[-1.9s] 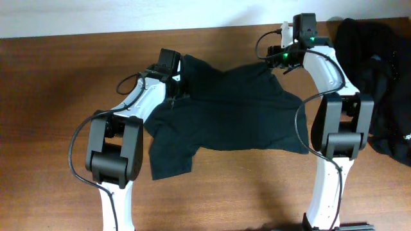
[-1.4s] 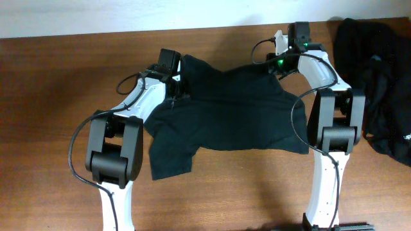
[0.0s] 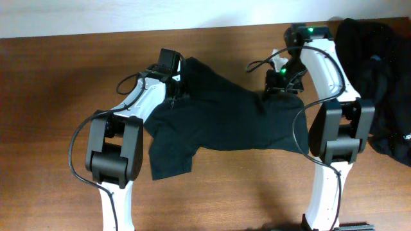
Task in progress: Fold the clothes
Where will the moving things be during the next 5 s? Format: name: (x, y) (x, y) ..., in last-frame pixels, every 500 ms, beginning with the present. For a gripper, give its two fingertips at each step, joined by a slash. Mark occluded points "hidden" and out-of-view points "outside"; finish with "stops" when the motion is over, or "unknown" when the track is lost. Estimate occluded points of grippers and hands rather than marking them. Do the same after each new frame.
robot's right gripper: (264, 99)/(274, 100) (264, 92)/(275, 92) (278, 94)/(289, 93) (282, 93)/(290, 96) (284, 101)/(293, 106) (278, 101)/(285, 106) (279, 95)/(287, 100) (277, 101)/(285, 106) (276, 102)/(282, 106) (277, 99)/(277, 99) (282, 62)/(283, 62)

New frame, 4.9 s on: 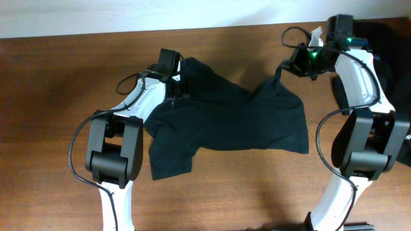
robot's left gripper: (174, 92)/(189, 89) (173, 90)/(188, 87) (171, 73)/(186, 70) (171, 48)/(177, 47) (169, 61)/(169, 61) (166, 57)/(166, 57) (170, 60)/(170, 60) (170, 59)/(170, 59) (173, 61)/(173, 61) (174, 65)/(174, 65) (167, 58)/(167, 58)
robot's right gripper: (282, 65)/(282, 65) (289, 55)/(289, 55) (293, 53)/(293, 53) stops

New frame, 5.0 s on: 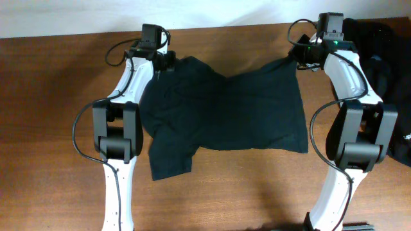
robot's left gripper: (167, 58)/(167, 58) (159, 57)/(159, 57) (169, 59)/(169, 59) (173, 72)/(173, 72) (166, 64)/(166, 64) (152, 60)/(152, 60) (153, 57)/(153, 57) (170, 53)/(170, 53) (171, 54)/(171, 54) (163, 51)/(163, 51) (173, 50)/(173, 50)
robot's right gripper: (295, 53)/(295, 53) (294, 54)/(295, 54) (294, 54)/(294, 54) (291, 54)/(292, 54) (293, 54)/(293, 55) (293, 55)/(293, 55) (293, 54)/(293, 54) (284, 47)/(299, 60) (274, 55)/(294, 63) (277, 70)/(284, 71) (278, 76)/(278, 76)

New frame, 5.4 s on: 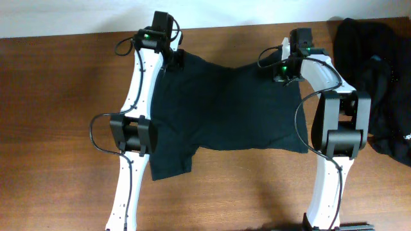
dark T-shirt: (219, 108) (219, 107) (218, 105) (216, 103) stops
robot's left gripper: (177, 64)/(177, 64) (179, 66)/(179, 66) (175, 58)/(175, 58) (154, 56)/(165, 55) (145, 57)/(161, 55) (171, 96)/(184, 96) (155, 116)/(170, 117) (154, 143)/(168, 143) (159, 138)/(172, 137) (160, 140)/(173, 139) (153, 146)/(165, 144)
robot's right gripper: (278, 76)/(278, 76) (278, 76)/(278, 76) (278, 77)/(278, 77) (271, 74)/(282, 74) (275, 70)/(293, 71) (280, 93)/(300, 95) (267, 123)/(283, 122) (271, 129)/(288, 129) (277, 130)/(290, 132) (280, 138)/(293, 140) (278, 140)/(295, 144)

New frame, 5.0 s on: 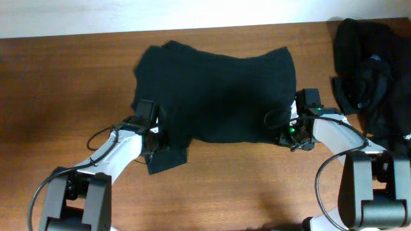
dark T-shirt: (213, 101) (219, 105) (223, 109) stops
robot's left gripper: (153, 146)/(165, 144) (150, 154)/(161, 151) (148, 165)/(160, 162) (151, 171)/(163, 169) (148, 164)/(165, 160) (134, 123)/(161, 118) (127, 106)/(152, 101) (133, 58)/(152, 53) (143, 25)/(160, 21) (158, 50)/(174, 49) (153, 45)/(169, 48)
robot's right gripper: (278, 140)/(295, 144) (289, 144)/(309, 149) (290, 143)/(315, 151) (289, 143)/(316, 152) (289, 143)/(316, 152) (290, 147)/(318, 156) (293, 129)/(321, 138) (290, 119)/(317, 129) stops

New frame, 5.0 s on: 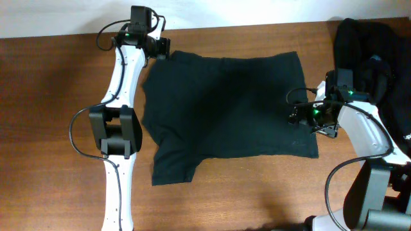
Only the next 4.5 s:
robot's left gripper: (153, 45)/(169, 48) (161, 50)/(172, 52) (162, 54)/(173, 56) (159, 53)/(176, 56) (158, 48)/(176, 51) (158, 47)/(175, 50) (165, 48)/(168, 49) (170, 54)/(173, 54) (167, 53)/(181, 56) (169, 54)/(178, 56)
robot's right gripper: (290, 119)/(317, 129) (290, 119)/(317, 129) (290, 119)/(317, 129) (290, 119)/(317, 129) (276, 105)/(300, 114) (263, 117)/(271, 119) (267, 118)/(268, 118) stops

